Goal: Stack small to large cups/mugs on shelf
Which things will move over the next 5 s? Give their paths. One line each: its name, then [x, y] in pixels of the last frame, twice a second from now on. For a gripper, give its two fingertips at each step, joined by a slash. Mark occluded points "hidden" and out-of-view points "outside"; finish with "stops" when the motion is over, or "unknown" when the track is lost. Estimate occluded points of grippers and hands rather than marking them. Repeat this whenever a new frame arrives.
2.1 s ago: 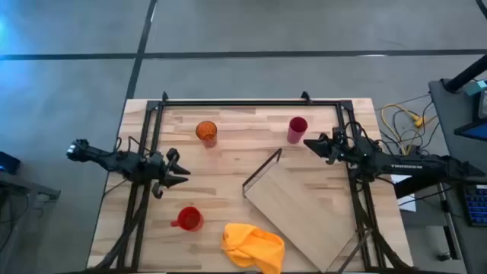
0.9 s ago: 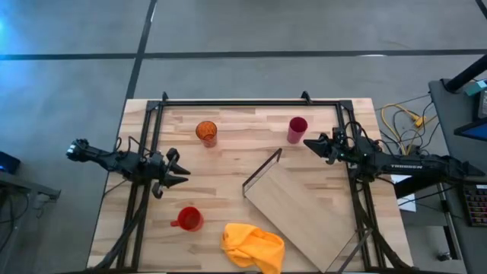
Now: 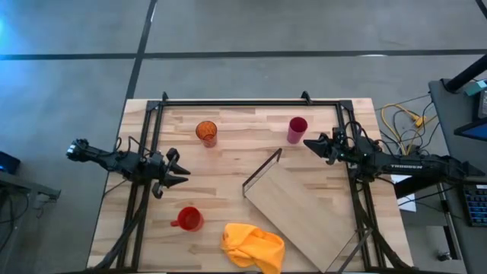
robot's left gripper: [190, 176]/[188, 181] [189, 182]/[187, 187] [186, 163]/[185, 168] [177, 189]/[175, 193] [197, 200]/[193, 204] [212, 208]/[210, 210] [200, 218]/[201, 222] [186, 206]/[188, 211] [187, 204]/[188, 209] [188, 204]/[189, 209] [191, 208]/[191, 209]
robot's right gripper: [304, 143]/[304, 142] [311, 140]/[310, 139] [308, 121]/[308, 118] [282, 122]/[282, 120] [273, 126]/[273, 125] [273, 138]/[273, 136] [273, 139]/[273, 137] stops

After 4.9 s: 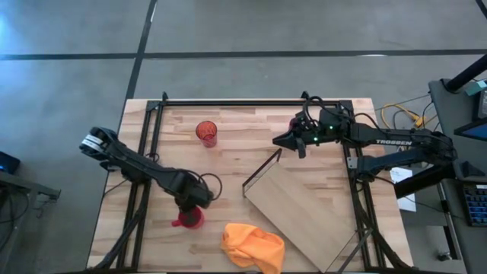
red mug: [189, 218] [208, 204] [245, 199] [264, 196] [272, 189] [272, 191] [272, 191] [275, 185] stops
robot's left gripper: [190, 206]/[190, 209] [201, 196]/[201, 196] [244, 183]/[244, 183] [265, 182]/[265, 182] [268, 175]/[268, 175] [269, 178]/[269, 178] [272, 177]/[272, 179] [273, 171]/[274, 174] [276, 166]/[277, 169] [279, 151]/[280, 154] [238, 124]/[240, 127]
robot's right gripper: [274, 142]/[274, 141] [274, 142]/[274, 140] [286, 141]/[286, 139] [308, 143]/[307, 141] [307, 145]/[306, 143] [307, 145]/[306, 143] [307, 145]/[306, 143] [307, 145]/[306, 143] [307, 145]/[306, 143] [307, 149]/[307, 148] [307, 149]/[307, 148]

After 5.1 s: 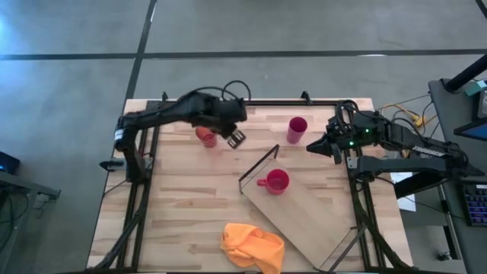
translucent orange cup: [207, 134] [207, 134] [207, 134] [207, 134] [206, 134] [205, 134] [208, 136] [248, 160] [269, 186] [286, 208] [289, 210]
robot's left gripper: [231, 125]/[233, 127] [218, 135]/[220, 137] [215, 133]/[217, 135] [218, 132]/[220, 134] [214, 134]/[216, 136] [215, 134]/[217, 136] [216, 142]/[216, 142] [245, 166]/[245, 166] [274, 195]/[274, 195] [277, 215]/[277, 215] [280, 216]/[280, 216]
robot's right gripper: [307, 149]/[307, 148] [307, 149]/[307, 148] [307, 149]/[307, 148] [307, 149]/[307, 148] [307, 149]/[307, 148] [307, 149]/[307, 148] [307, 149]/[307, 148] [307, 142]/[307, 141] [307, 135]/[308, 134] [306, 136]/[306, 135] [302, 138]/[303, 137]

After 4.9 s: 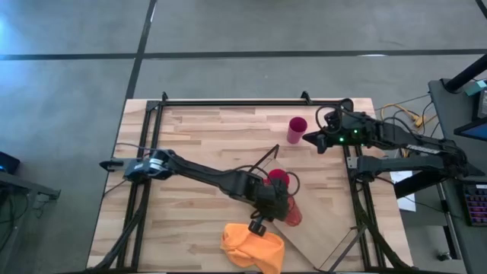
translucent orange cup: [289, 210] [288, 208] [289, 209] [291, 211] [295, 209] [298, 204] stops
robot's left gripper: [280, 217]/[280, 217] [279, 215]/[279, 215] [285, 214]/[284, 217] [291, 215]/[289, 218] [295, 218]/[293, 222] [298, 213]/[297, 217] [297, 198]/[297, 202] [275, 167]/[275, 171] [265, 152]/[265, 157] [265, 148]/[265, 152] [265, 142]/[266, 146]

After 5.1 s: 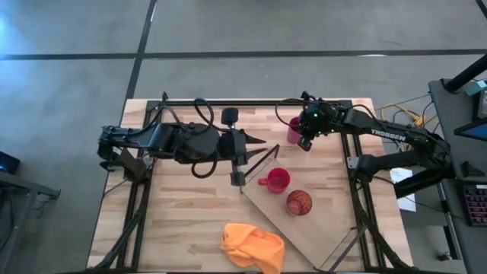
tall magenta cup: [297, 130] [297, 130] [297, 130] [298, 129] [320, 144] [330, 169] [328, 194] [326, 208] [323, 217] [321, 223] [322, 227]
robot's right gripper: [296, 132]/[297, 130] [296, 132]/[297, 130] [292, 132]/[293, 130] [292, 133]/[292, 133] [323, 131]/[323, 131] [330, 169]/[330, 169] [333, 202]/[333, 202] [329, 215]/[329, 215] [322, 231]/[322, 231] [321, 236]/[321, 235] [327, 246]/[327, 241]

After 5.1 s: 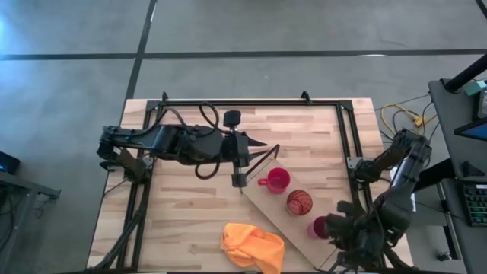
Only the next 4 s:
robot's left gripper: [266, 145]/[267, 149] [243, 137]/[244, 142] [215, 133]/[215, 138] [226, 121]/[227, 125] [218, 118]/[220, 121] [200, 123]/[201, 125] [192, 143]/[192, 146] [188, 157]/[187, 160] [184, 159]/[183, 161]
robot's right gripper: [331, 243]/[331, 239] [329, 205]/[329, 202] [339, 127]/[340, 125] [299, 134]/[299, 131] [291, 132]/[291, 130] [310, 136]/[310, 134] [318, 143]/[318, 142] [317, 152]/[316, 151] [321, 155]/[320, 154]

